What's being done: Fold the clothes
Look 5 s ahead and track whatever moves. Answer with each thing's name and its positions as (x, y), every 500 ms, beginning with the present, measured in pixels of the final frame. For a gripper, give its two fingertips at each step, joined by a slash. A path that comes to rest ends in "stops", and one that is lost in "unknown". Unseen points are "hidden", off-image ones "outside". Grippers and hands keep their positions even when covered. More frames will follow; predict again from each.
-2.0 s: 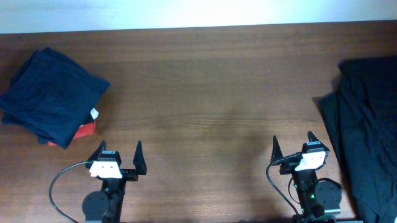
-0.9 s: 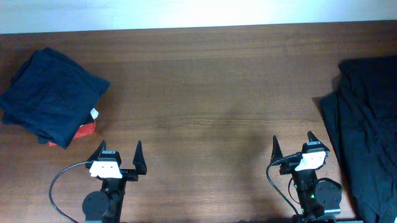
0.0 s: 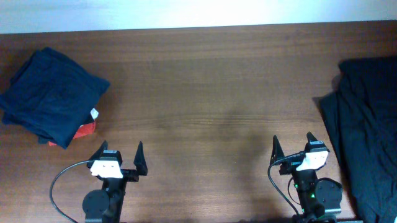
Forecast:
black shorts: (374, 136) (374, 136) (374, 136) (374, 136) (356, 123) (338, 110) (328, 102) (326, 102) (320, 103) (294, 115) (294, 115)
robot's left gripper: (107, 141)/(140, 142) (108, 136)/(141, 136) (110, 129)/(142, 128) (110, 129)/(142, 128) (110, 130)/(142, 128) (109, 128)/(142, 127) (109, 122)/(141, 121) (109, 122)/(141, 121) (109, 122)/(142, 121) (118, 121)/(149, 122) (162, 133)/(186, 135)
robot's right gripper: (276, 137)/(307, 133) (277, 138)/(308, 136) (271, 116)/(302, 115) (306, 107)/(332, 113) (326, 115)/(331, 116) (277, 46)/(282, 47) (291, 100)/(319, 110) (271, 150)/(295, 154) (261, 155)/(262, 155) (201, 137)/(221, 131) (254, 114)/(285, 116)

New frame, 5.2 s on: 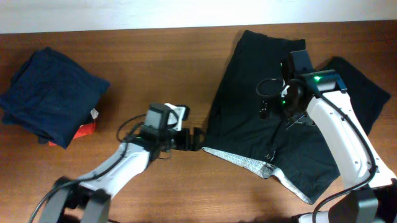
black shorts: (294, 115) (294, 115) (207, 98) (207, 98) (207, 98) (207, 98) (207, 98) (207, 99) (204, 110) (203, 117) (208, 101)
robot's left gripper: (185, 135)/(208, 137) (212, 138)/(212, 138) (130, 65)/(154, 56) (128, 144)/(155, 132) (141, 158)/(161, 144) (143, 164)/(158, 147) (143, 158)/(154, 143) (148, 153)/(148, 153) (142, 167)/(142, 167) (141, 178)/(141, 178) (132, 131)/(132, 131)
robot's right gripper: (264, 115)/(296, 119) (268, 117)/(299, 121) (288, 119)/(320, 127) (271, 137)/(300, 149) (264, 147)/(286, 166) (267, 148)/(280, 171) (281, 145)/(289, 164) (286, 156)/(286, 156) (293, 162)/(293, 162) (316, 137)/(316, 137) (293, 76)/(293, 76)

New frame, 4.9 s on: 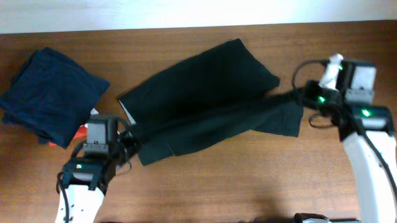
black shorts: (208, 103) (204, 96) (204, 94) (203, 94) (204, 98) (214, 113) (220, 121) (221, 122) stops
robot's left gripper: (137, 140)/(137, 140) (129, 102)/(129, 102) (123, 97)/(136, 80) (135, 113)/(150, 95) (136, 119)/(153, 102) (140, 139)/(160, 124) (131, 117)/(154, 107) (148, 114)/(159, 111) (155, 126)/(155, 126) (155, 135)/(155, 135) (146, 139)/(146, 139)
robot's right gripper: (303, 88)/(303, 88) (269, 47)/(269, 47) (243, 42)/(265, 44) (264, 82)/(287, 87) (265, 98)/(266, 98) (288, 138)/(288, 138) (292, 116)/(304, 121) (287, 106)/(300, 113) (281, 82)/(296, 89) (262, 85)/(268, 86) (273, 65)/(273, 65)

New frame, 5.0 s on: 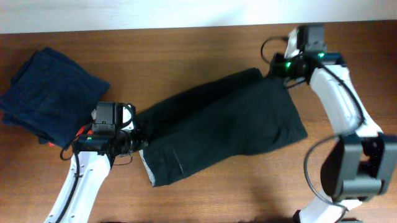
black shorts: (221, 126) (212, 120) (204, 116) (200, 117) (208, 119) (228, 124) (234, 124) (236, 124) (233, 123) (230, 122) (228, 122)
robot's left gripper: (147, 138)/(147, 138) (131, 135)/(131, 135) (126, 141)/(126, 141) (120, 143)/(124, 139) (117, 142)/(129, 131) (133, 133)/(154, 121) (145, 125)/(162, 118) (162, 121)/(162, 121) (142, 119)/(156, 109) (142, 138)/(165, 130) (155, 139)/(165, 136)
robot's right gripper: (272, 69)/(272, 69) (255, 56)/(256, 56) (228, 55)/(235, 55) (261, 90)/(281, 93) (269, 113)/(269, 113) (308, 134)/(308, 134) (308, 120)/(319, 124) (311, 114)/(321, 118) (310, 116)/(321, 120) (284, 116)/(295, 119) (263, 118)/(275, 119)

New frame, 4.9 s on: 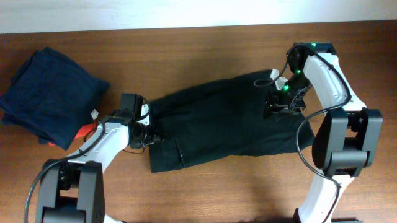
black shorts: (230, 122) (220, 125) (207, 121) (203, 120) (204, 120) (220, 120) (228, 122) (228, 123) (229, 125) (232, 131) (235, 128)
robot's left gripper: (152, 140)/(167, 136) (154, 137)/(154, 137) (147, 118)/(147, 118) (147, 106)/(147, 106) (147, 106)/(147, 106) (195, 100)/(195, 100) (219, 98)/(238, 95) (188, 59)/(207, 56) (189, 87)/(206, 84) (177, 139)/(196, 134) (186, 98)/(211, 97)
robot's right gripper: (264, 118)/(275, 119) (252, 128)/(252, 128) (210, 148)/(210, 148) (185, 147)/(185, 146) (245, 115)/(247, 115) (255, 133)/(257, 132) (268, 130)/(272, 130) (263, 107)/(267, 107) (236, 140)/(241, 141) (264, 142)/(271, 142) (282, 109)/(290, 110)

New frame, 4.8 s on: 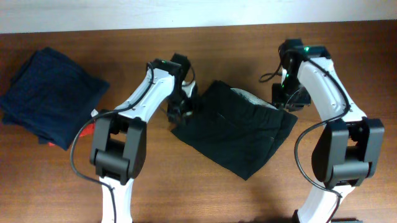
black shorts: (235, 128) (235, 128) (236, 129) (214, 108) (76, 59) (58, 77) (60, 82) (62, 86) stops
robot's left gripper: (187, 122)/(209, 118) (191, 89)/(214, 95) (212, 109)/(223, 111) (196, 93)/(196, 93) (76, 45)/(76, 45) (25, 77)/(25, 77) outside/(19, 100) (47, 86)/(77, 70) (124, 91)/(156, 90) (122, 127)/(154, 126) (102, 142)/(138, 143)
robot's right gripper: (281, 110)/(289, 110) (283, 112)/(291, 112) (283, 113)/(291, 114) (296, 114)/(304, 115) (307, 116)/(316, 117) (307, 116)/(316, 118) (307, 116)/(316, 118) (303, 115)/(319, 119) (283, 121)/(306, 127) (280, 139)/(308, 145) (289, 143)/(321, 145)

